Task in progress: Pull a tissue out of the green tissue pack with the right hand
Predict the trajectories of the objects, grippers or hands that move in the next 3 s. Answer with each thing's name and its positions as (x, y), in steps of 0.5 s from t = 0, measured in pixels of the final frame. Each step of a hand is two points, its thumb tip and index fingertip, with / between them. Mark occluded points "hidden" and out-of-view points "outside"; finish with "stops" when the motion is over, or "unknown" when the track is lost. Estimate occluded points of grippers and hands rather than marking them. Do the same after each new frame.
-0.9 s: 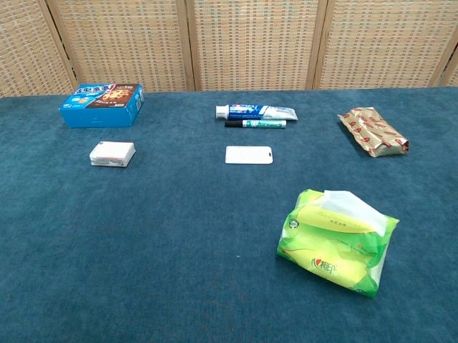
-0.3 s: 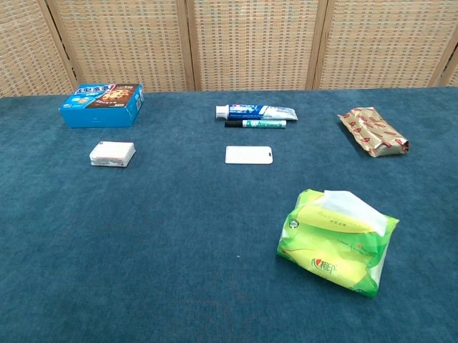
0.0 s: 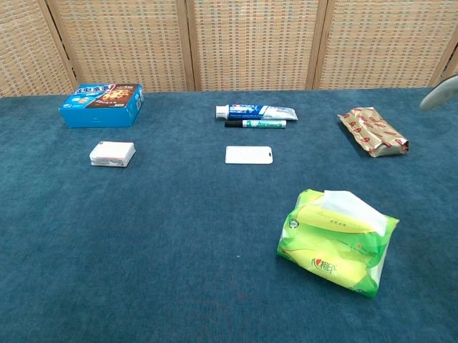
white tissue: (354, 210) (354, 210) (354, 208) (348, 186) (330, 121) (297, 104) (278, 93)
right robot hand: (457, 161)/(421, 107) (356, 216)/(327, 179) (328, 200)/(319, 198) (326, 168)/(322, 170) (312, 71)/(309, 73) (296, 55)/(293, 54) (286, 45)/(283, 43)

